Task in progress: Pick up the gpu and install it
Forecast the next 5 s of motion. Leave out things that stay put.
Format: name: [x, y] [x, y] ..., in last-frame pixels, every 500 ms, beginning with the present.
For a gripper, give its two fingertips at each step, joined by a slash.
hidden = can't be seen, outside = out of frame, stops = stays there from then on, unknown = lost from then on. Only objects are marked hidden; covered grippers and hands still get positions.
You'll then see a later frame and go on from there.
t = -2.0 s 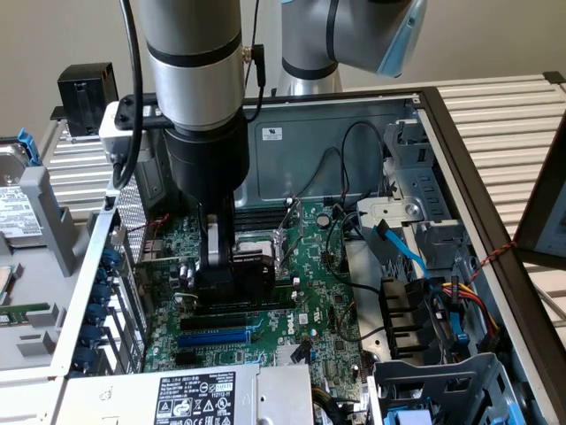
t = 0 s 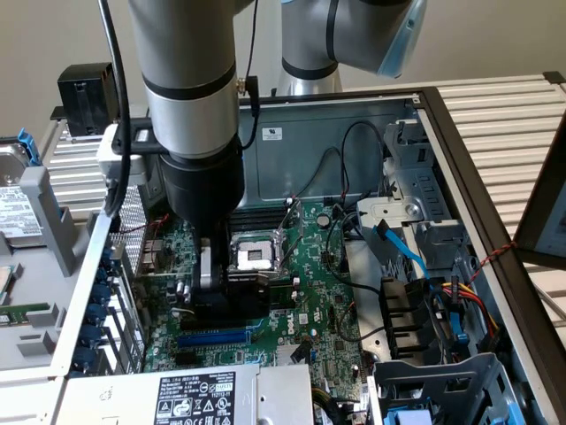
gripper: [242, 310]/[239, 323] [240, 315]/[237, 328] [240, 318]/[238, 331] [239, 319]/[236, 332] [238, 320]/[236, 333] stops

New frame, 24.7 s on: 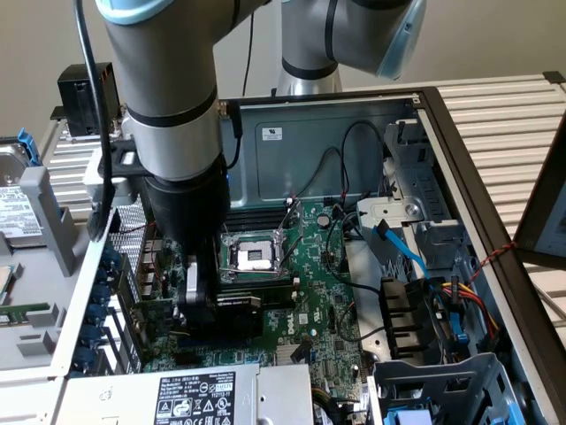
gripper: [231, 316]/[226, 340] [226, 298]/[221, 322] [222, 278]/[217, 302] [221, 275]/[216, 298] [221, 274]/[216, 298] [221, 278]/[217, 295] [219, 286]/[218, 287] [213, 287]/[213, 287] [201, 287]/[201, 288] [204, 287]/[204, 287] [204, 293]/[204, 293]

